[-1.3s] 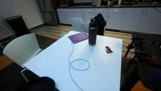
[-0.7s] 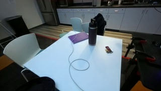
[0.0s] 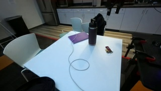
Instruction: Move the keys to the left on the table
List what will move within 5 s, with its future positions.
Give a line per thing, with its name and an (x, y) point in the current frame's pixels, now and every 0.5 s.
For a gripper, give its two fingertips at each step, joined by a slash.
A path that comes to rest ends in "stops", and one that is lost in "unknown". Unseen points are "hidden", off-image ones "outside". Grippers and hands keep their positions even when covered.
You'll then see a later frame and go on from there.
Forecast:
keys with red tag: (109, 50) (109, 50) (109, 50) (109, 50) (109, 50) (109, 50) (109, 50) (108, 50) (107, 50) (104, 50) (94, 45)
gripper: (116, 14)/(109, 16) (117, 26)/(109, 27) (116, 25)/(108, 27) (114, 36)/(106, 37) (114, 42)/(106, 44) (112, 46)/(104, 48) (112, 48)/(104, 51) (111, 50)/(105, 51) (108, 50)/(105, 51) (105, 50)/(104, 50) (94, 44)/(93, 44)

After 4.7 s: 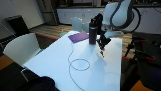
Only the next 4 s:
keys with red tag: (102, 50) (90, 43) (84, 41) (75, 40) (63, 43) (60, 49) (61, 53) (62, 55) (62, 55)
gripper: (102, 49)/(101, 49) (90, 42)/(89, 42) (85, 40)/(84, 40) (74, 38)/(73, 38) (62, 42)/(60, 42) (60, 47)/(59, 47) (62, 50)/(59, 50) (62, 47)/(53, 48) (68, 37)/(58, 39)

